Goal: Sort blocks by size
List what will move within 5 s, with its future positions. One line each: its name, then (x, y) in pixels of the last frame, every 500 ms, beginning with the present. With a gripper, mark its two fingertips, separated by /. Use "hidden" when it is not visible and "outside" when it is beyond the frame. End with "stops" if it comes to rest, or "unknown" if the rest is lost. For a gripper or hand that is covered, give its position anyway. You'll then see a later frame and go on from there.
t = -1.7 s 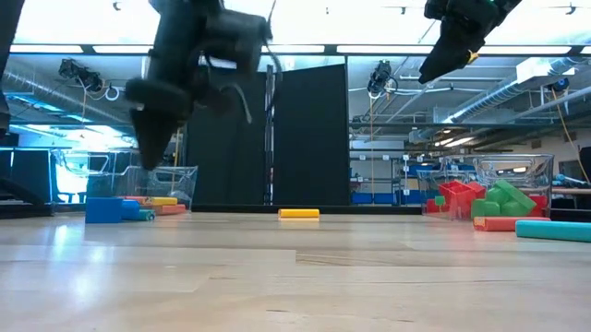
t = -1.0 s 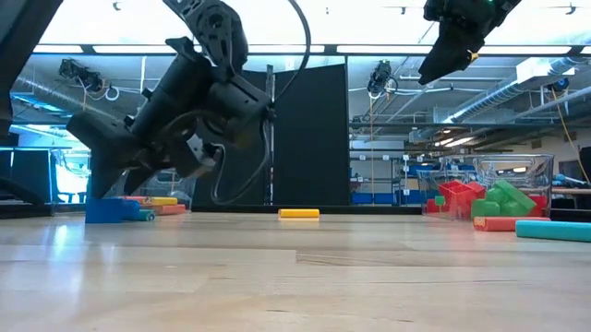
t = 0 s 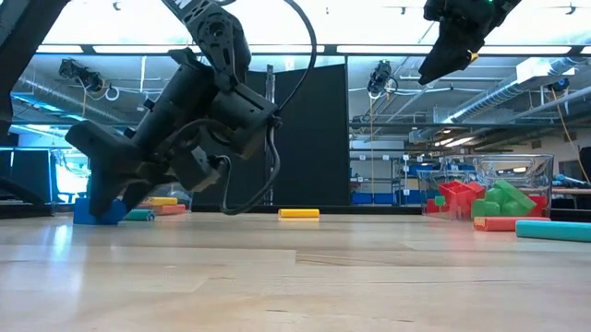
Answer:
blue toy block: (100, 211) (122, 210) (145, 208) (237, 144) (320, 79) hidden hidden hidden hidden hidden hidden
robot's left gripper: (120, 208)/(93, 210) (95, 217)/(64, 219) (111, 220)/(96, 220) (231, 172)/(226, 169) (337, 79)/(341, 72) (400, 11)/outside outside outside outside outside outside
robot's right gripper: (420, 73)/(420, 83) (420, 73)/(420, 83) (420, 73)/(420, 83) (427, 76)/(433, 91) (453, 31)/(456, 53) outside outside outside outside outside outside

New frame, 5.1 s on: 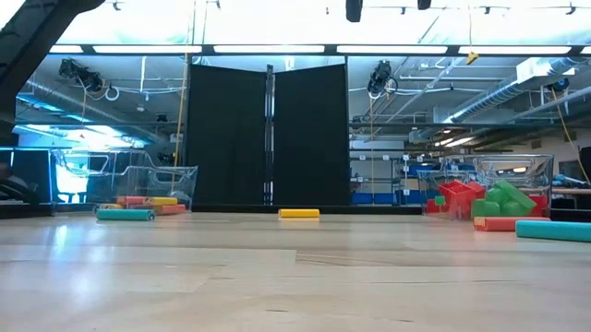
robot's left gripper: outside outside outside (396, 3)/outside (361, 43)/(375, 18) (351, 40)/(366, 20) (301, 72)/(313, 52) (252, 80)/(262, 53) (253, 75)/(262, 46) (287, 40)/(298, 1) (294, 30)/outside
robot's right gripper: outside outside outside outside outside outside/(551, 10) outside outside outside outside outside

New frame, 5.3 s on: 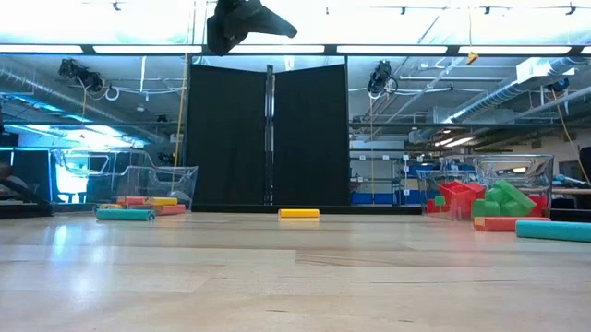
red-orange stick: (512, 223) (512, 223) (512, 223) (512, 223) (512, 223) (512, 223) (512, 223) (512, 223) (512, 223) (526, 225) (527, 226)
robot's left gripper: (294, 30)/outside (292, 29)/outside outside outside outside outside outside outside outside outside outside
robot's right gripper: outside outside (572, 74)/(551, 93) outside/(549, 162) outside outside outside outside outside outside outside

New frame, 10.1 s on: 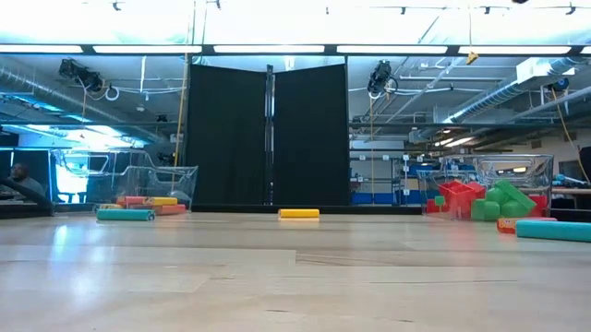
robot's left gripper: outside outside outside (135, 26)/outside (190, 56)/outside (196, 81)/outside (94, 12)/outside outside outside outside outside
robot's right gripper: outside/(525, 1) (499, 4)/(470, 45) (491, 47)/(463, 77) (492, 46)/(464, 77) (492, 44)/(465, 78) (492, 43)/(465, 78) (492, 44)/(465, 79) (491, 65)/(465, 97) stops

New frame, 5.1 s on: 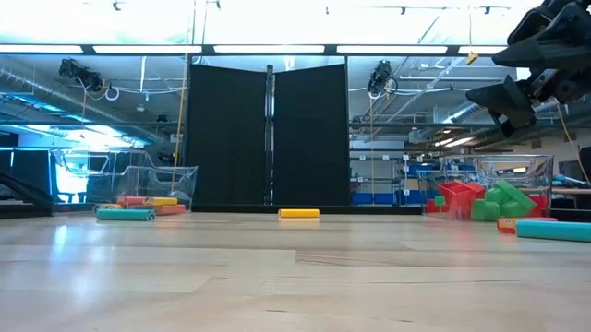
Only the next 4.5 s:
blue toy block: hidden hidden (275, 164) (295, 123) (276, 92) (312, 53) (363, 17) hidden hidden hidden
robot's left gripper: outside (1, 210)/outside (288, 164)/(298, 165) (289, 122)/(293, 122) (266, 100)/(270, 98) (312, 63)/(316, 58) (350, 28)/(359, 16) outside outside outside
robot's right gripper: (489, 64)/(465, 98) (489, 63)/(465, 97) (497, 56)/(471, 95) (497, 56)/(471, 96) (483, 61)/(462, 98) (481, 43)/(460, 83) outside/(452, 39) outside outside outside

